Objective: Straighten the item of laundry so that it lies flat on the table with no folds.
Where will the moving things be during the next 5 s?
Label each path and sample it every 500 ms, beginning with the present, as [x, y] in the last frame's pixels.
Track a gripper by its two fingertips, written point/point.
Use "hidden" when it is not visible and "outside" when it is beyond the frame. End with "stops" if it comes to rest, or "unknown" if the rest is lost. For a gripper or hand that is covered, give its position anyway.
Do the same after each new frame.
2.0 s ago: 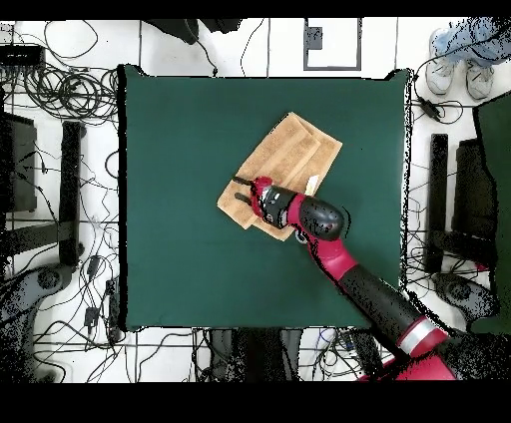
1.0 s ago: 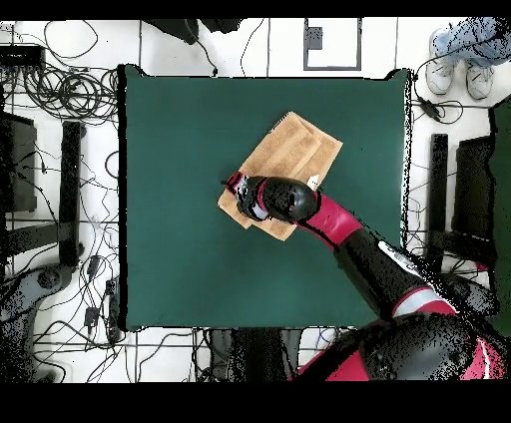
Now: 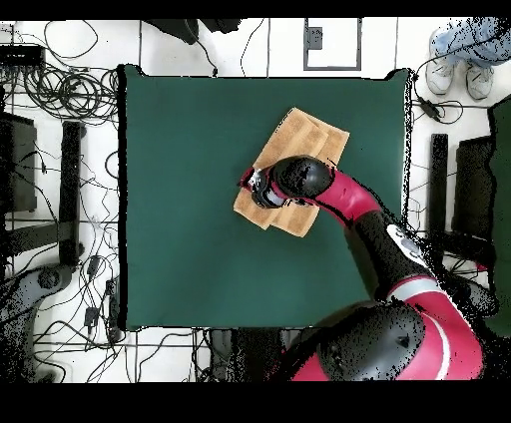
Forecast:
tan folded towel: [292, 172] [304, 168] [306, 168] [318, 166] [331, 163] [335, 161] [335, 161] [335, 161] [336, 160] [346, 146] [353, 137]
gripper: [242, 187]/[253, 195] [257, 187]/[268, 196] [261, 188]/[271, 197] [278, 195]/[290, 202] [301, 196]/[312, 204] [306, 195]/[318, 204] [307, 195]/[317, 204] [308, 195]/[317, 205] [309, 195]/[320, 204] [329, 183]/[343, 189] [346, 181]/[361, 186]

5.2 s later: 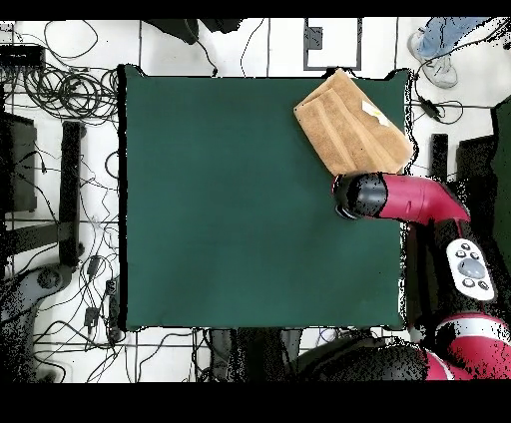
gripper: [348, 186]/[363, 191] [353, 191]/[367, 196] [358, 188]/[372, 193] [365, 186]/[379, 191] [369, 186]/[383, 193] [370, 185]/[381, 194] [369, 185]/[380, 195] [369, 184]/[378, 195] [372, 181]/[376, 194] stops

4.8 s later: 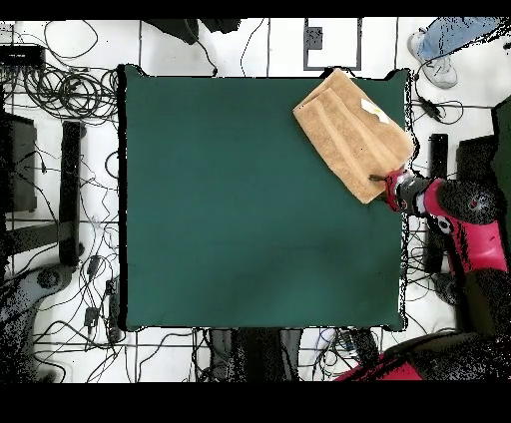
tan folded towel: [354, 136] [354, 136] [354, 136] [353, 135] [349, 133] [334, 134] stops
gripper: [373, 179]/[374, 193] [374, 179]/[374, 193] [376, 179]/[373, 193] [376, 179]/[371, 192] [353, 175]/[350, 189] [278, 190]/[279, 205] [256, 208]/[258, 222] [255, 213]/[260, 227] [257, 216]/[264, 228] [259, 217]/[268, 228] [262, 217]/[271, 228]

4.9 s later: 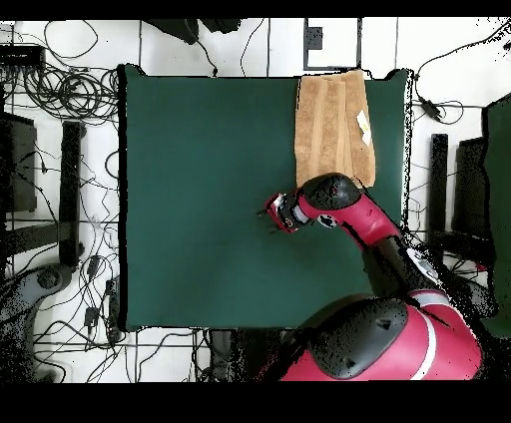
gripper: [261, 217]/[270, 228] [264, 218]/[273, 228] [301, 213]/[312, 222] [321, 211]/[331, 221] [323, 211]/[333, 221] [340, 205]/[351, 214] [377, 190]/[389, 199] [389, 187]/[401, 196] [392, 189]/[404, 198] [393, 196]/[404, 206] [392, 196]/[404, 205]

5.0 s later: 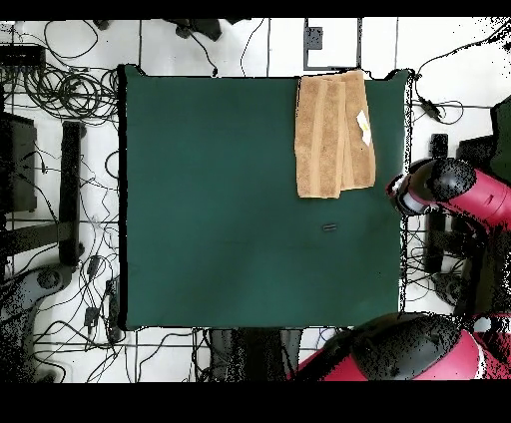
gripper: [392, 195]/[404, 205] [394, 194]/[406, 204] [396, 194]/[408, 203] [396, 193]/[408, 203] [391, 186]/[402, 197] [390, 184]/[399, 196] [373, 190]/[379, 204] [364, 197]/[369, 211] [362, 200]/[367, 214] [361, 199]/[366, 213] [360, 196]/[364, 210]

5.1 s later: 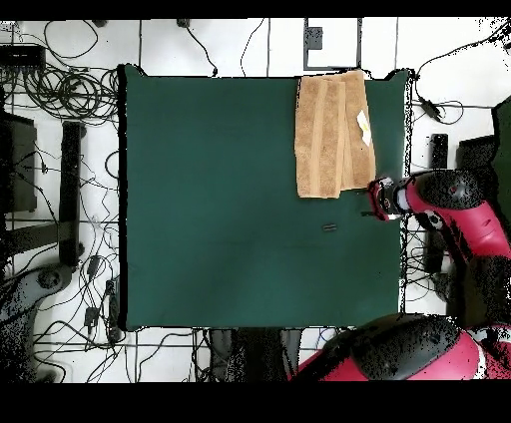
gripper: [359, 196]/[362, 210] [348, 199]/[351, 213] [328, 197]/[332, 213] [303, 192]/[306, 208] [290, 194]/[293, 209] [288, 201]/[291, 216] [290, 202]/[292, 216] [290, 202]/[292, 217] [294, 205]/[297, 219] [298, 206]/[303, 219] [300, 205]/[306, 218]

